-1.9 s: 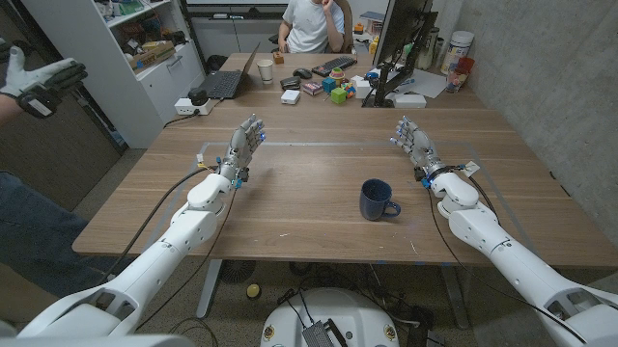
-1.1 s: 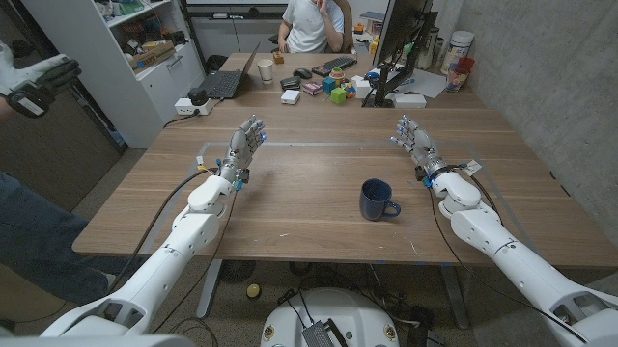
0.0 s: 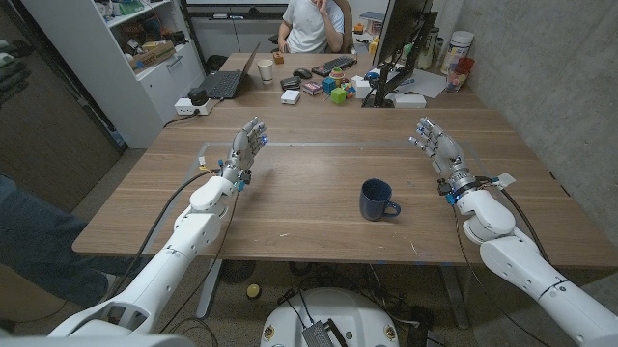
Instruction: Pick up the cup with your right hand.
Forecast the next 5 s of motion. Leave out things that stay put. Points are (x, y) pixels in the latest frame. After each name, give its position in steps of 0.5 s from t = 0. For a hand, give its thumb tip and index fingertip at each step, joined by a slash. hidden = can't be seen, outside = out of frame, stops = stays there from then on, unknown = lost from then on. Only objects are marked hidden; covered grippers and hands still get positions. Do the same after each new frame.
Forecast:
left robot hand: (256, 118)/(264, 124) (262, 117)/(268, 123) (266, 115)/(271, 122) stops
right robot hand: (409, 138)/(424, 119) (416, 147)/(429, 128) (418, 166)/(433, 142) (417, 172)/(429, 146) (412, 175)/(421, 152) (402, 184)/(411, 157) (390, 198)/(403, 163) (380, 205)/(394, 167) (372, 203)/(387, 163) (365, 205)/(378, 163) (361, 206)/(371, 163)
human hand on the right: (318, 3)/(315, 0) (318, 3)/(315, 0) (318, 3)/(315, 0) (315, 4)/(313, 0) (307, 32)/(303, 35) (307, 47)/(303, 52) stops

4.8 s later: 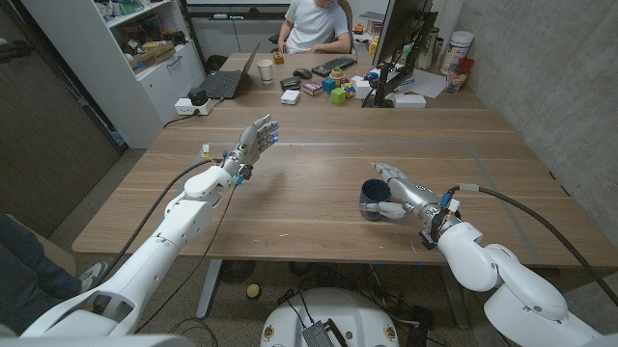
right robot hand: (360, 206)/(372, 163) (361, 207)/(370, 164) (362, 207)/(369, 166) (362, 210)/(369, 169) (363, 212)/(369, 173) (364, 211)/(366, 175) (364, 210)/(364, 177) (365, 212)/(363, 179) (367, 213)/(364, 182) (370, 215)/(366, 182) (372, 216)/(368, 183)

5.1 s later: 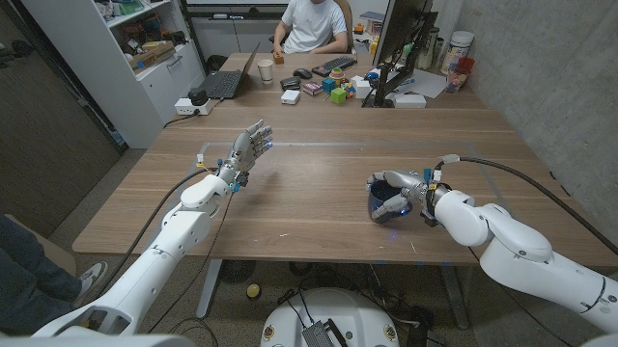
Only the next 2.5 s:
dark blue mug: (386, 201) (388, 193) (390, 184) (393, 175) (397, 166) (404, 156)
right robot hand: (373, 216)/(368, 183) (376, 209)/(370, 175) (378, 201)/(371, 166) (381, 193)/(372, 158) (384, 184)/(373, 149) (390, 174)/(379, 140)

